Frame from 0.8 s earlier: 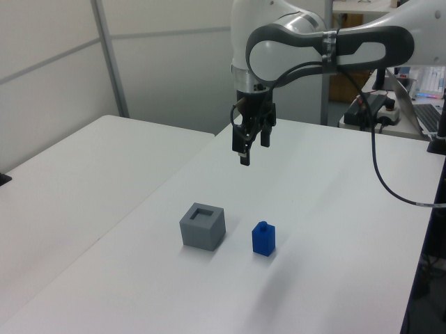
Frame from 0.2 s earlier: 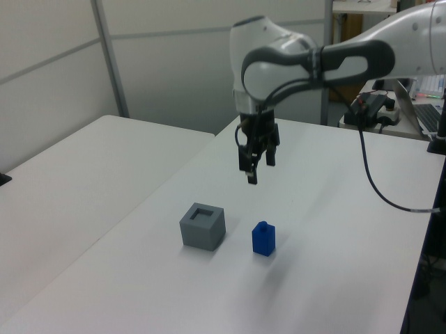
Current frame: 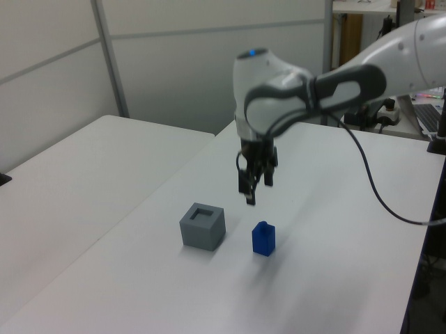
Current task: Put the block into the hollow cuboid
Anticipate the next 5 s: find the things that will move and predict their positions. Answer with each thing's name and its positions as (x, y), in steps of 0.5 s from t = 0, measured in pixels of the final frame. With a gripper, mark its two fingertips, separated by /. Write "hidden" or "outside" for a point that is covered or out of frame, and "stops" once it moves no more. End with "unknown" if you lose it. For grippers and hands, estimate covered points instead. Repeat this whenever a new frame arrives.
blue block: (263, 239) (263, 239) (263, 235) (248, 205) (215, 183) (200, 195) (198, 204) (207, 207) (213, 207) (212, 205) (210, 208)
gray hollow cuboid: (203, 226) (203, 226) (203, 226) (203, 226) (203, 226) (203, 226) (203, 226) (208, 228) (212, 230) stops
gripper: (269, 187)/(252, 204) (273, 221)/(259, 241) (269, 232)/(259, 247) (255, 191)/(247, 201) (222, 175)/(213, 185) (202, 187)/(193, 196) (198, 197)/(191, 207) (215, 201)/(207, 211) (217, 199)/(210, 209) (215, 197)/(209, 208) (213, 200)/(207, 211)

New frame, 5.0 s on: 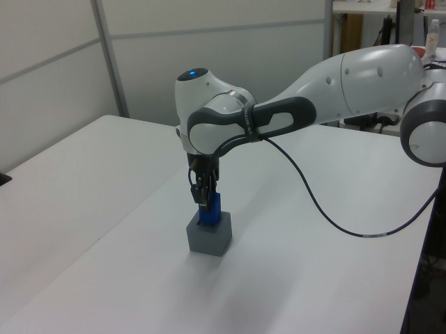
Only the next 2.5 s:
blue block: (210, 208) (207, 211) (207, 213) (208, 213) (205, 216) (205, 217)
gripper: (213, 200)/(207, 211) (211, 203)/(204, 213) (210, 205)/(204, 215) (212, 205)/(205, 216) (209, 208)/(201, 218) (210, 201)/(198, 217)

